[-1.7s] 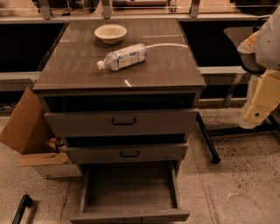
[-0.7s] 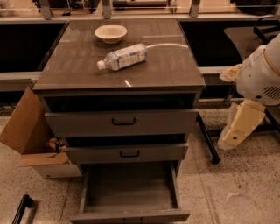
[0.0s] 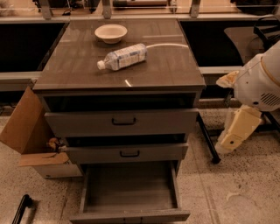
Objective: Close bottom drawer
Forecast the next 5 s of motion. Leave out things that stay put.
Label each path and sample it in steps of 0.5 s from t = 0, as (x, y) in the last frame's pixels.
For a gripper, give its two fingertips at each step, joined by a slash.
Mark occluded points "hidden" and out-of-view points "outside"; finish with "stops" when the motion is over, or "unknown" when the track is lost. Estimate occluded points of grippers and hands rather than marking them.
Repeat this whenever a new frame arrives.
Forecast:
robot gripper with yellow fingers: (217, 82)/(220, 151) (201, 107)/(205, 171) (190, 125)/(194, 185) (181, 139)/(185, 195) (173, 154)/(180, 207) (168, 167)/(176, 216) (166, 174)/(174, 221) (165, 182)/(175, 222) (167, 195)/(177, 222) (168, 207)/(175, 222) (169, 217)/(172, 222)

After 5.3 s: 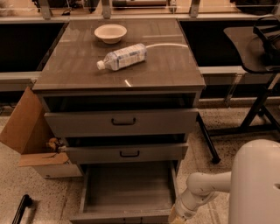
gray drawer with black handle: (130, 193) (130, 193) (130, 192) (130, 191) (130, 189) (129, 186) (129, 185) (129, 182) (129, 179) (129, 176) (129, 173)
robot gripper with yellow fingers: (169, 218)/(172, 222) (168, 221)/(171, 222) (167, 221)/(170, 222) (166, 218)/(168, 222) (165, 214)/(166, 218) (163, 210)/(165, 214) (162, 209)/(163, 213) (161, 201)/(162, 205) (160, 194)/(162, 198) (160, 188)/(162, 192) (160, 181)/(161, 185)

